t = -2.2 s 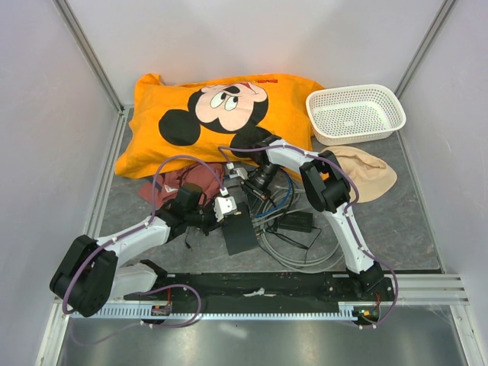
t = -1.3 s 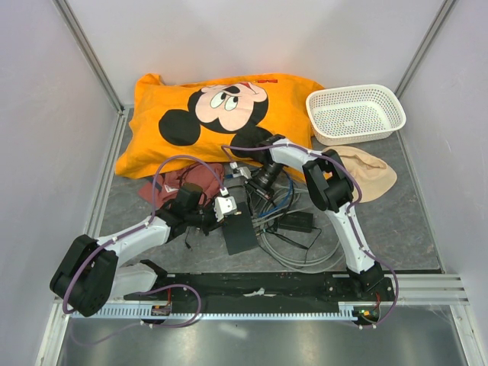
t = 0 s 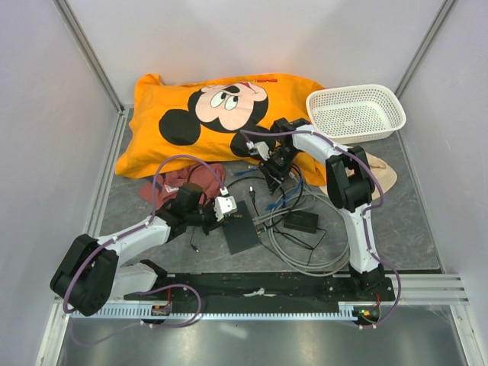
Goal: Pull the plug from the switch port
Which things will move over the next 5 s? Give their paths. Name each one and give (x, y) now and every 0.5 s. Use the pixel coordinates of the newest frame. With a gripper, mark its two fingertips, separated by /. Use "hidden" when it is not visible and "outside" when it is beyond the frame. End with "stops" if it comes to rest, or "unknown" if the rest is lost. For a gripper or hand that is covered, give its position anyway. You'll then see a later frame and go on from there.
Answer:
robot's right gripper: (271, 194)/(275, 188) (261, 200)/(264, 195) (252, 216)/(253, 212) (251, 216)/(252, 213) (253, 219)/(253, 217) (252, 220)/(253, 218) stops

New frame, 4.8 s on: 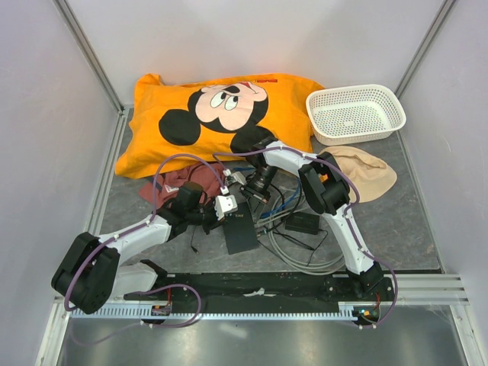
black network switch: (239, 228) (239, 228) (239, 228) (239, 227) (241, 226) (242, 225) (242, 224) (240, 216) stops
grey coiled ethernet cable: (307, 233) (307, 233) (311, 232) (316, 230) (324, 226) (328, 224) stops
blue ethernet cable: (281, 188) (281, 188) (284, 187) (288, 184) (291, 180) stops
black power adapter: (302, 223) (303, 223) (307, 225) (311, 225) (317, 223) (321, 223) stops
beige bucket hat: (357, 174) (357, 174) (357, 174) (357, 174) (362, 171) (366, 170) stops
robot's left gripper: (228, 222)/(228, 222) (228, 221)/(228, 221) (228, 221)/(228, 221) (228, 221)/(228, 221) (228, 220)/(228, 220) (228, 220)/(228, 220) (227, 219)/(227, 219) (228, 191)/(228, 191) (228, 187)/(228, 187) (222, 216)/(222, 216) (232, 210)/(232, 210)
robot's right gripper: (255, 221)/(255, 221) (256, 221)/(257, 221) (267, 220)/(267, 220) (270, 220)/(271, 219) (284, 205)/(284, 205) (285, 202)/(288, 199) (267, 201)/(270, 195) (261, 207)/(263, 201) (258, 207)/(260, 202) (257, 214)/(259, 210) (258, 215)/(261, 213)

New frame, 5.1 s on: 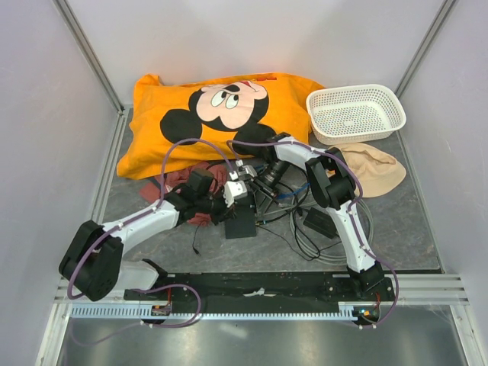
robot's right gripper: (259, 216)/(261, 214) (256, 216)/(259, 215) (255, 215)/(258, 215) (256, 216)/(257, 215) (255, 214)/(258, 214) (261, 186)/(268, 182) (259, 180)/(267, 173) (260, 207)/(260, 207) (259, 208)/(259, 207) (256, 213)/(258, 210) (258, 215)/(261, 214)

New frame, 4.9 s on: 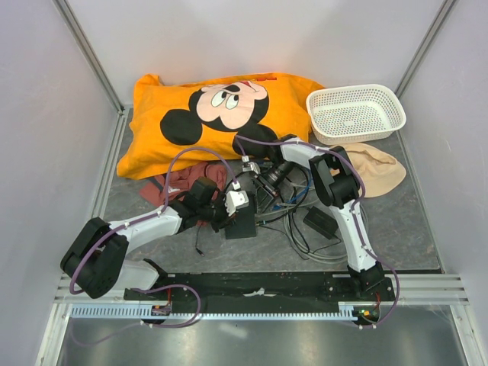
grey coiled ethernet cable: (323, 223) (323, 223) (323, 223) (323, 223) (323, 223) (324, 223) (327, 221) (333, 218) stops
blue ethernet cable: (292, 182) (292, 182) (292, 182) (292, 182) (292, 182) (293, 181) (296, 177) (301, 170) (299, 174) stops
beige bucket hat: (366, 169) (366, 169) (366, 169) (366, 169) (366, 169) (367, 169) (369, 169) (374, 166) stops
robot's right gripper: (258, 213)/(260, 212) (258, 215)/(260, 214) (255, 215)/(258, 215) (256, 216)/(258, 215) (257, 216)/(258, 215) (261, 215)/(263, 214) (281, 209)/(281, 209) (293, 188)/(294, 188) (285, 182)/(292, 178) (267, 200)/(270, 197) (265, 218)/(266, 215)

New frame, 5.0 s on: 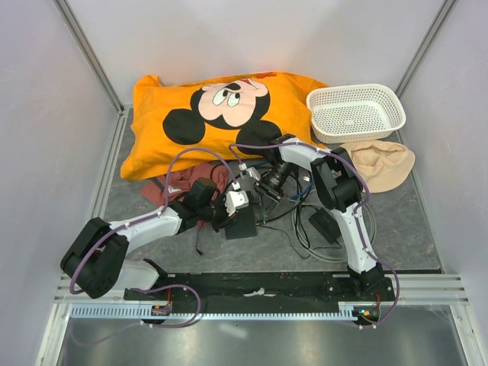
grey coiled ethernet cable: (332, 217) (332, 217) (332, 217) (332, 217) (332, 217) (332, 217) (332, 217) (332, 217) (332, 217) (334, 220) (345, 215)
black ethernet cable: (279, 186) (279, 186) (279, 186) (279, 186) (279, 186) (279, 186) (279, 186) (279, 186) (280, 187) (288, 188) (297, 183)
black power adapter: (326, 225) (326, 225) (326, 225) (326, 225) (326, 225) (326, 225) (326, 225) (326, 225) (326, 225) (328, 225) (341, 227)
robot's right gripper: (265, 219)/(266, 216) (259, 218)/(261, 216) (258, 220)/(259, 219) (258, 223)/(259, 222) (257, 223)/(259, 222) (255, 224)/(259, 223) (256, 225)/(258, 224) (256, 225)/(258, 224) (260, 226)/(261, 226) (282, 233)/(283, 232) (307, 216)/(309, 215)

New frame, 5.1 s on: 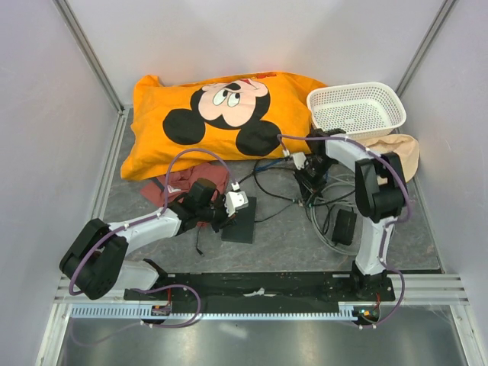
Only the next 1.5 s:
robot's left gripper: (236, 222)/(236, 222) (236, 222)/(236, 222) (233, 205)/(237, 216) (218, 169)/(233, 188)
robot's right gripper: (304, 204)/(306, 203) (298, 140)/(307, 134) (342, 134)/(367, 133) (335, 160)/(360, 161)

